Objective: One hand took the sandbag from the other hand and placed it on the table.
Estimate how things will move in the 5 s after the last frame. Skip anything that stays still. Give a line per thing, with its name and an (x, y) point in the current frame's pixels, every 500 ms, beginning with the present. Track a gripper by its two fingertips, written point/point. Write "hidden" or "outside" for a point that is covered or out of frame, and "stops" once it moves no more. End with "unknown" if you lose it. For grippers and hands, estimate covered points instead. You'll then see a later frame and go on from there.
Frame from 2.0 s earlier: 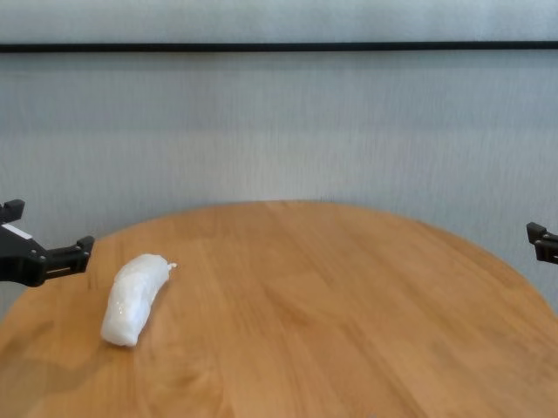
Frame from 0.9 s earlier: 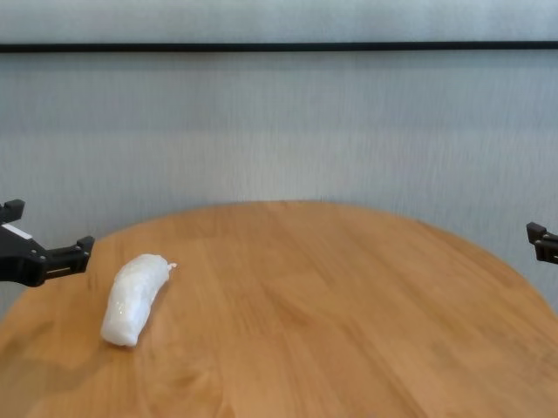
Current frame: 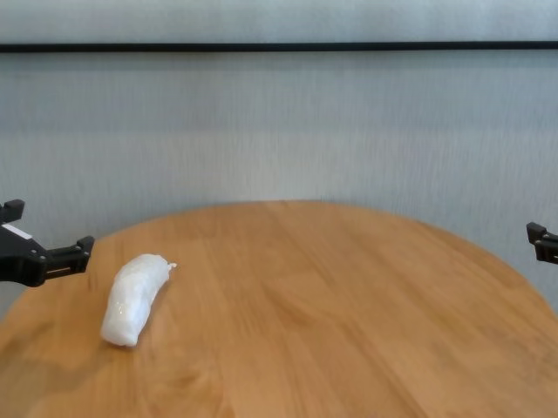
robot's left gripper: (27, 196)/(92, 230) (29, 198)/(94, 231) (50, 209)/(111, 242) (78, 237)/(134, 265) (91, 258)/(146, 282) (101, 272)/(157, 295) (100, 278)/(157, 297) (99, 285)/(157, 300) (101, 291)/(159, 305) (98, 295)/(157, 308) (100, 299)/(158, 314)

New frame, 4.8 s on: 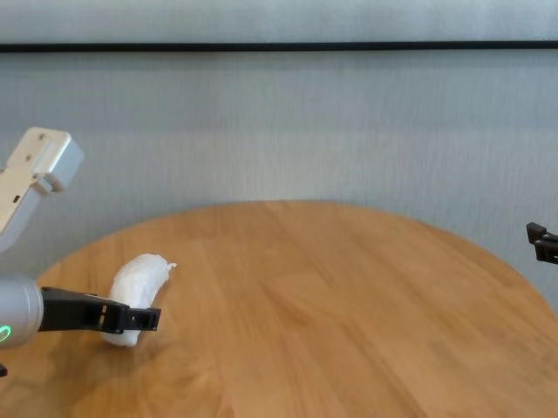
white plastic-wrapped sandbag: (135, 298) (135, 298) (135, 298) (139, 296) (143, 293) (146, 292) (146, 291) (146, 291) (147, 291) (147, 292) (153, 284)
robot's left gripper: (99, 296)/(157, 310) (100, 304)/(158, 320) (100, 306)/(158, 324) (103, 307)/(155, 322) (111, 308)/(148, 319) (116, 310)/(142, 317) (117, 310)/(140, 317) (118, 310)/(139, 316) (118, 310)/(139, 316) (121, 308)/(142, 314) (128, 299)/(149, 306)

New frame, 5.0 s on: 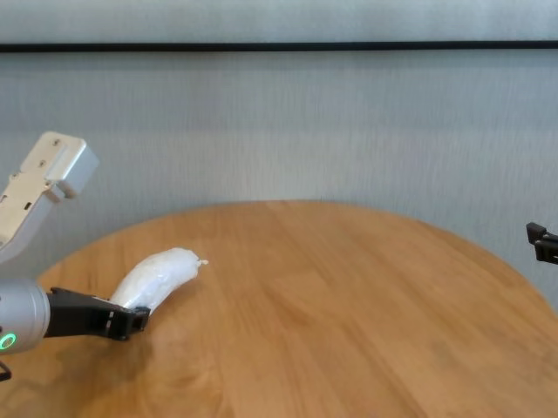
white plastic-wrapped sandbag: (153, 284) (171, 270) (191, 259) (220, 252) (249, 227) (282, 193) (306, 164) (334, 155) (371, 152) (373, 156) (375, 160)
robot's left gripper: (128, 299)/(149, 306) (144, 284)/(164, 292) (162, 269)/(181, 278) (191, 260)/(210, 270) (223, 238)/(241, 249) (251, 207)/(270, 218) (275, 183)/(295, 193) (303, 173)/(322, 183) (329, 170)/(349, 182) (340, 172)/(360, 185) (342, 175)/(361, 188)

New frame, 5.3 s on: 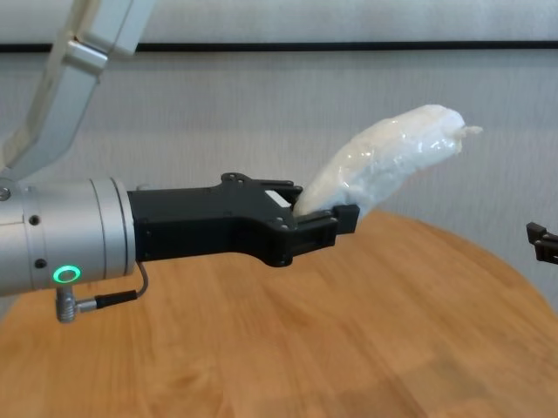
robot's right gripper: (526, 230)/outside (526, 230)/outside (526, 230)/outside (526, 230)/outside (523, 222)/outside (527, 199)/outside (528, 177)/outside (521, 166)/(553, 122) (501, 175)/(518, 121) (467, 180)/(480, 124) (449, 169)/(469, 118)

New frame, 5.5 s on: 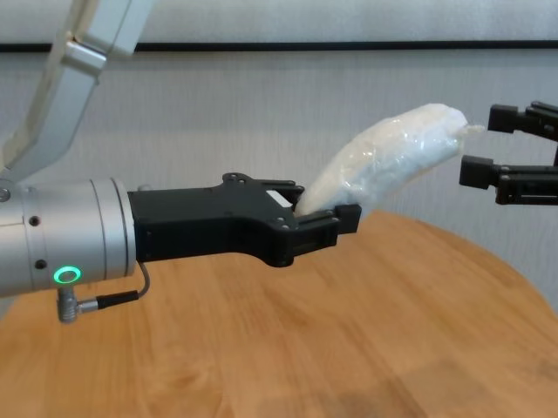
robot's right gripper: (456, 162)/(483, 122) (465, 142)/(497, 128) (463, 128)/(498, 136) (456, 114)/(488, 139) (449, 112)/(478, 148) (430, 115)/(458, 156) (406, 116)/(432, 163) (398, 112)/(421, 168) (387, 110)/(408, 171) (379, 114)/(401, 175) (375, 117)/(397, 177)

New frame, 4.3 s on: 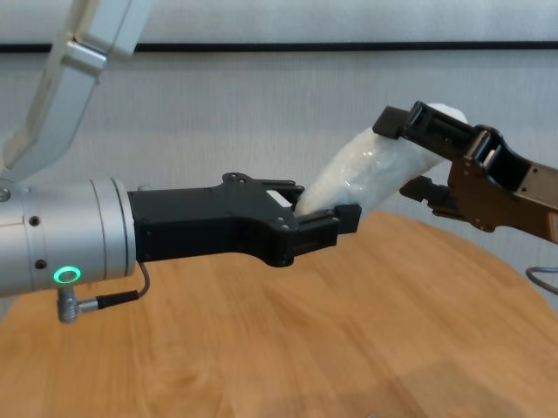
robot's right gripper: (381, 112)/(403, 173) (377, 116)/(400, 177) (370, 119)/(393, 179) (366, 122)/(390, 180) (367, 125)/(387, 175) (369, 131)/(385, 169) stops

